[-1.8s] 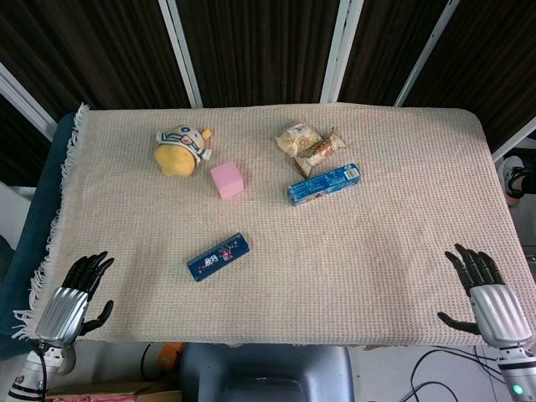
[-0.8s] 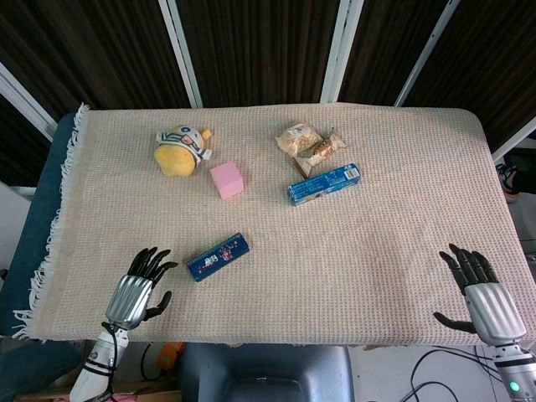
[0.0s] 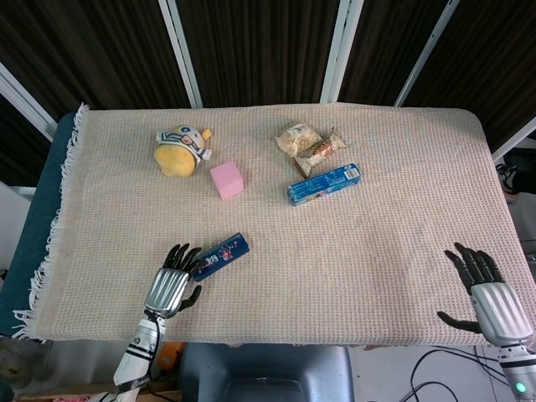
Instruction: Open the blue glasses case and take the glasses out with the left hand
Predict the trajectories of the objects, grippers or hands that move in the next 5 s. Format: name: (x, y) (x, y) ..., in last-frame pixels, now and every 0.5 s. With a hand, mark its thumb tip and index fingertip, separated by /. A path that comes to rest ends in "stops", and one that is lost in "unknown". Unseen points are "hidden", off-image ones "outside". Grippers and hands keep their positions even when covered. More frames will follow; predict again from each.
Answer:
blue glasses case: (218, 257) (218, 257) (218, 257) (218, 257) (218, 257) (218, 257) (218, 256) (219, 254) (218, 249) stops
left hand: (199, 286)/(206, 263) (202, 281)/(206, 260) (201, 280)/(205, 260) (200, 280)/(205, 260) (200, 279)/(204, 260) (200, 278)/(204, 259) (198, 275)/(203, 256) (194, 264)/(200, 251) (184, 245)/(188, 229) (186, 252)/(194, 234) (193, 269)/(204, 256)

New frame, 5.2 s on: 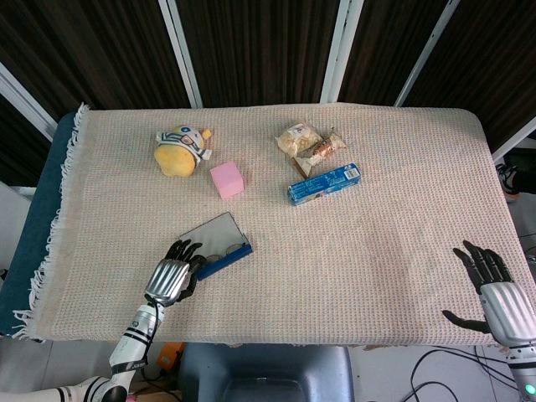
blue glasses case: (217, 246) (209, 253) (197, 275) (203, 288) (217, 290) (228, 291) (239, 287) (244, 279) stops
thin-framed glasses: (222, 255) (219, 260) (209, 277) (217, 283) (228, 280) (236, 278) (243, 272) (246, 264) stops
left hand: (195, 274)/(205, 262) (184, 283)/(194, 275) (187, 307)/(195, 299) (208, 320)/(219, 310) (228, 313)/(238, 303) (239, 297)/(250, 289) (245, 281)/(254, 274) (241, 260)/(247, 252) (239, 254)/(247, 243) stops
right hand: (443, 312)/(453, 250) (442, 312)/(451, 250) (441, 314)/(451, 251) (445, 316)/(457, 252) (451, 315)/(465, 251) (453, 313)/(469, 249) (456, 312)/(472, 247) stops

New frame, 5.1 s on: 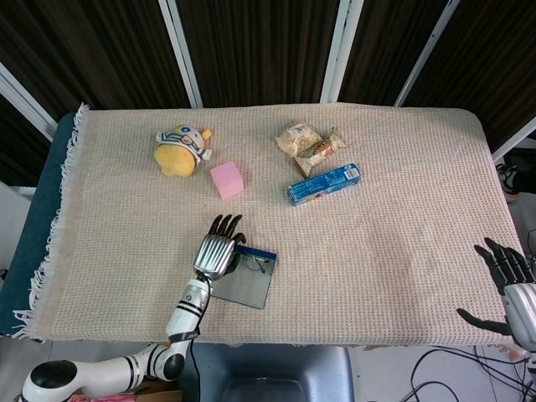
blue glasses case: (243, 276) (243, 276) (243, 276) (243, 276) (241, 269) (238, 257) (233, 247) (227, 242) (209, 234) (197, 232) (197, 231)
thin-framed glasses: (245, 260) (245, 260) (245, 261) (245, 261) (244, 255) (242, 246) (239, 248) (240, 281) stops
left hand: (239, 255)/(245, 242) (239, 254)/(244, 244) (239, 255)/(243, 245) (240, 255)/(244, 245) (237, 248)/(242, 238) (233, 237)/(237, 227) (228, 228)/(230, 218) (221, 223)/(223, 213) (202, 215)/(204, 206) (187, 219)/(186, 199) (187, 225)/(183, 189)

